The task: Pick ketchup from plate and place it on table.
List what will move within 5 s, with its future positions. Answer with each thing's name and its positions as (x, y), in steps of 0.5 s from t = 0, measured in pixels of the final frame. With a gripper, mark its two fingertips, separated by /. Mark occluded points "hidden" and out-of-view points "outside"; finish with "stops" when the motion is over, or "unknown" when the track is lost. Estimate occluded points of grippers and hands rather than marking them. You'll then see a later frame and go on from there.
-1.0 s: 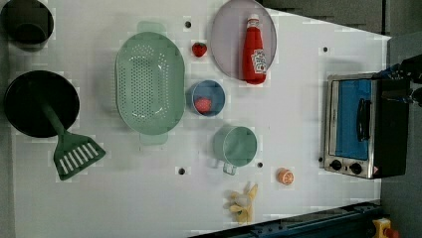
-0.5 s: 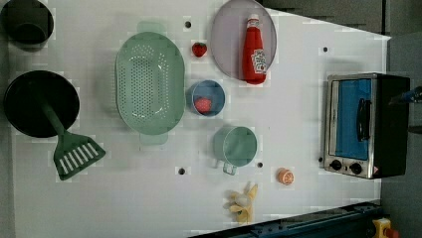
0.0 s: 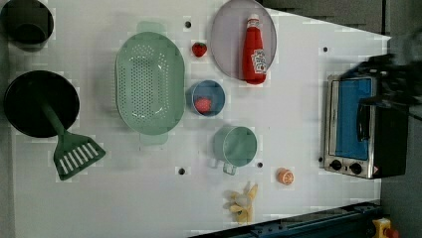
red ketchup bottle: (254, 53) (254, 53) (254, 53) (255, 52) (257, 48) (258, 46) (273, 51) (322, 44) (360, 72) (318, 112) (301, 117)
black robot gripper: (339, 78)/(359, 102) (276, 76)/(298, 88) (261, 64)/(284, 69) (251, 56)/(273, 60) (243, 53)/(265, 56) (245, 50)/(266, 52) (260, 53)/(280, 55) (307, 44)/(327, 47) (343, 70)/(362, 75) (307, 109)/(326, 113) (303, 99)/(323, 107)

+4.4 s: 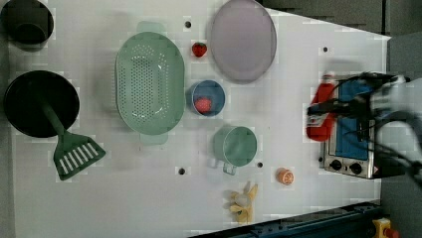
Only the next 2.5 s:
red ketchup bottle: (322, 110) (305, 116) (288, 121) (273, 126) stops
black robot gripper: (307, 110)/(327, 114) (304, 101)/(324, 108) (301, 92)/(321, 103) (304, 79)/(325, 94) (357, 55)/(378, 79) (386, 57)/(407, 85)

